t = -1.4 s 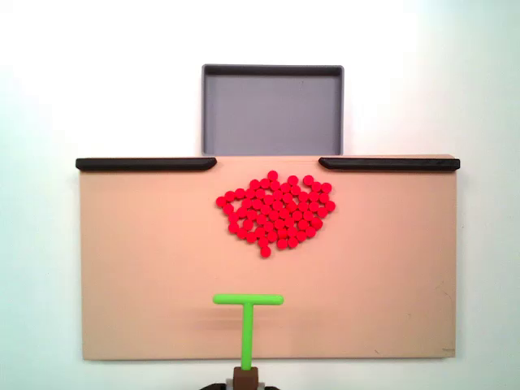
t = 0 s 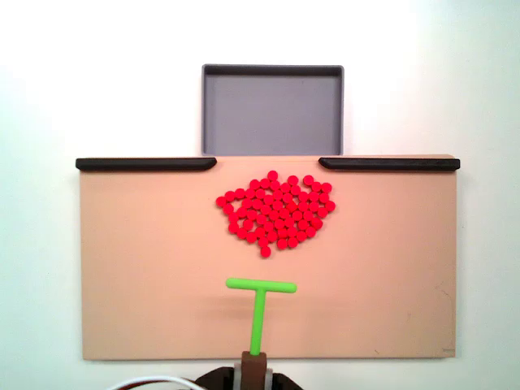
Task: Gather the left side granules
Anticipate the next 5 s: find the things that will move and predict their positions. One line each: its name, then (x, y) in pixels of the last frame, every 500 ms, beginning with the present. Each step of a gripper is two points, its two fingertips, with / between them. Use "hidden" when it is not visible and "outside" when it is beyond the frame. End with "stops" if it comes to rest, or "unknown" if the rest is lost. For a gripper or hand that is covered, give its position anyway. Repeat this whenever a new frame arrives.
green T-shaped pusher with brown handle: (258, 336) (256, 335) (222, 338) (175, 301) (153, 261) (150, 242) (147, 229) (162, 228) (164, 216) (169, 215) (173, 214)
black robot gripper: (235, 375)/(272, 380) (235, 375)/(272, 379) (183, 366)/(219, 388) (134, 317)/(158, 346) (110, 265)/(125, 297) (105, 234)/(113, 267) (104, 217)/(108, 249) (122, 216)/(126, 248) (125, 204)/(129, 236) (131, 203)/(135, 234) (136, 202)/(141, 233)

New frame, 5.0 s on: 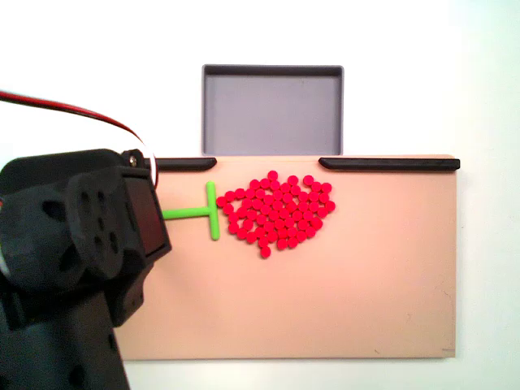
green T-shaped pusher with brown handle: (173, 214) (185, 214) (197, 214) (209, 214) (210, 214) (200, 214) (103, 247) (155, 336) (225, 327) (263, 306) (262, 306)
black robot gripper: (136, 202)/(141, 233) (150, 202)/(154, 233) (163, 202)/(167, 233) (176, 202)/(180, 233) (178, 201)/(182, 232) (166, 202)/(170, 234) (55, 251)/(76, 288) outside outside (244, 343)/(282, 344) (243, 342)/(281, 344)

